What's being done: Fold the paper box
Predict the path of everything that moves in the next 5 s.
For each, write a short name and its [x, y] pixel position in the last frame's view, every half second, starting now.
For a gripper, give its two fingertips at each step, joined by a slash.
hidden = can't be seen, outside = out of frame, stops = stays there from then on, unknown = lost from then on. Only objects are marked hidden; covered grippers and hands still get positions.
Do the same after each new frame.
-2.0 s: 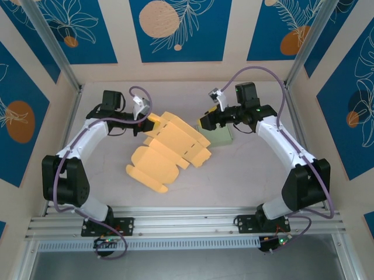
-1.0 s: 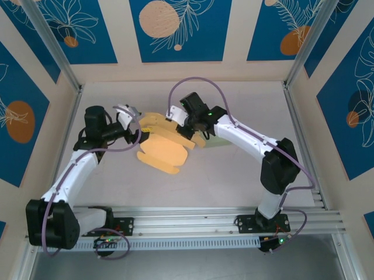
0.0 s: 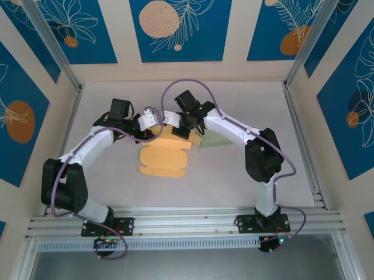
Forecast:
yellow cardboard box blank: [167, 148] [174, 161] [178, 163] [180, 158] [183, 154] [185, 147] [186, 144] [181, 146] [176, 147] [171, 145] [170, 145]
pale green box: [215, 133] [215, 132] [216, 131] [216, 131] [217, 130] [219, 126] [220, 124] stops
robot's left gripper: [156, 127]/[158, 135] [158, 139]/[158, 140] [162, 146]/[162, 146] [162, 133]/[162, 134] [164, 131]/[164, 131] [164, 127]/[167, 138] [166, 130]/[172, 141] [171, 134]/[171, 137] [172, 132]/[172, 132] [168, 131]/[168, 131] [168, 133]/[168, 133]
robot's right gripper: [173, 132]/[173, 131] [177, 130]/[182, 123] [184, 127]/[193, 129] [184, 135]/[193, 140] [181, 126]/[189, 132] [178, 121]/[178, 122] [178, 123]/[178, 123] [175, 127]/[175, 127] [176, 125]/[176, 126] [182, 133]/[186, 139] [188, 119]/[196, 124]

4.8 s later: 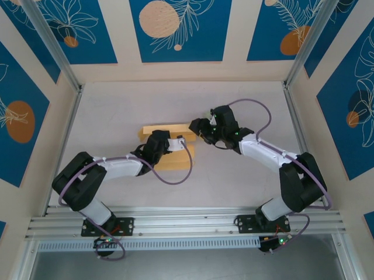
yellow cardboard box blank: [170, 145] [170, 145] [171, 145] [172, 142] [172, 142] [172, 142] [172, 142] [172, 142] [172, 142] [173, 142] [179, 141]
robot's left gripper: [168, 133]/[168, 133] [169, 133]/[169, 133] [171, 132]/[171, 132] [169, 133]/[170, 134] [168, 133]/[168, 134] [168, 134]/[168, 134] [168, 101]/[172, 112] [176, 100]/[179, 114] [172, 106]/[174, 118] [172, 113]/[173, 122] [172, 120]/[172, 120]
robot's right gripper: [190, 127]/[197, 133] [184, 122]/[193, 128] [179, 125]/[184, 129] [182, 127]/[188, 131] [196, 143]/[204, 146] [193, 142]/[201, 145] [195, 140]/[204, 143] [198, 144]/[215, 149] [208, 148]/[225, 155] [212, 150]/[230, 157] [216, 150]/[234, 157]

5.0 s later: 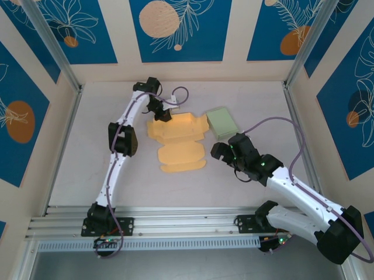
yellow cardboard box blank: [179, 141] [179, 142] [184, 147] [189, 154] [192, 157] [192, 158] [192, 160] stops
robot's left gripper: [172, 120]/[172, 120] [173, 113]/[173, 113] [173, 125]/[173, 125] [178, 131]/[178, 131] [179, 132]/[179, 132] [179, 133]/[179, 134] [182, 134]/[183, 135] [185, 138]/[185, 138] [188, 139]/[188, 139] stops
robot's right gripper: [216, 150]/[233, 157] [213, 141]/[227, 150] [207, 136]/[215, 141] [209, 150]/[216, 154] [209, 146]/[217, 149] [204, 145]/[209, 146] [200, 146]/[204, 148] [222, 139]/[229, 140] [221, 147]/[227, 150] [211, 149]/[217, 150] [217, 151]/[226, 150]

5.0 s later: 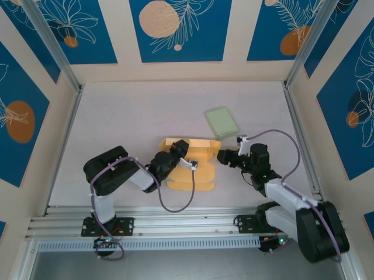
yellow cardboard box blank: [190, 163] [186, 155] [185, 153] [184, 153] [184, 148] [184, 145] [183, 144] [183, 144] [181, 143] stops
pale green box: [222, 123] [222, 123] [222, 123] [222, 123] [222, 123] [222, 122] [223, 119] [224, 114] stops
robot's left gripper: [188, 140]/[188, 141] [183, 133]/[183, 133] [180, 131]/[180, 131] [179, 130]/[179, 130] [182, 125]/[182, 125] [178, 124]/[178, 125] [177, 124]/[177, 124] stops
robot's right gripper: [218, 150]/[226, 150] [225, 141]/[232, 142] [207, 138]/[214, 137] [202, 142]/[209, 140] [200, 142]/[205, 140] [208, 132]/[212, 132] [208, 127]/[212, 128] [205, 129]/[210, 130] [199, 137]/[204, 136] [194, 130]/[201, 128] [193, 130]/[199, 129]

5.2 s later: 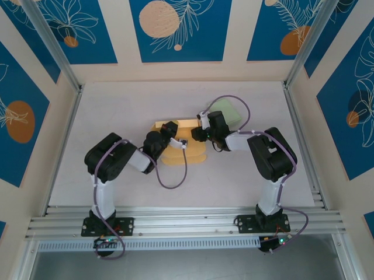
yellow cardboard box blank: [180, 141] [185, 145] [187, 152] [188, 158] [189, 159] [189, 160] [189, 160] [189, 158] stops
robot's left gripper: [177, 123]/[177, 123] [183, 126]/[182, 131] [143, 106]/[166, 119] [130, 137]/[150, 136] [145, 144]/[162, 140] [150, 145]/[165, 141] [155, 142]/[168, 140] [150, 140]/[164, 138] [142, 149]/[154, 147] [140, 144]/[146, 142] [145, 138]/[159, 135]
robot's right gripper: [193, 131]/[199, 129] [198, 131]/[199, 130] [204, 137]/[205, 137] [205, 142]/[206, 142] stops

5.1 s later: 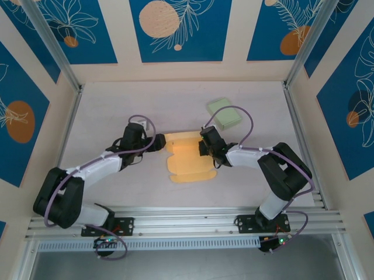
robot's left gripper: [148, 141]/[163, 139] [161, 140]/[169, 139] [169, 144]/[175, 143] [171, 145]/[176, 145] [172, 149]/[177, 151] [157, 141]/[164, 146] [141, 142]/[150, 147] [154, 137]/[161, 145] [164, 137]/[170, 147] [170, 132]/[177, 143] [169, 131]/[170, 131]

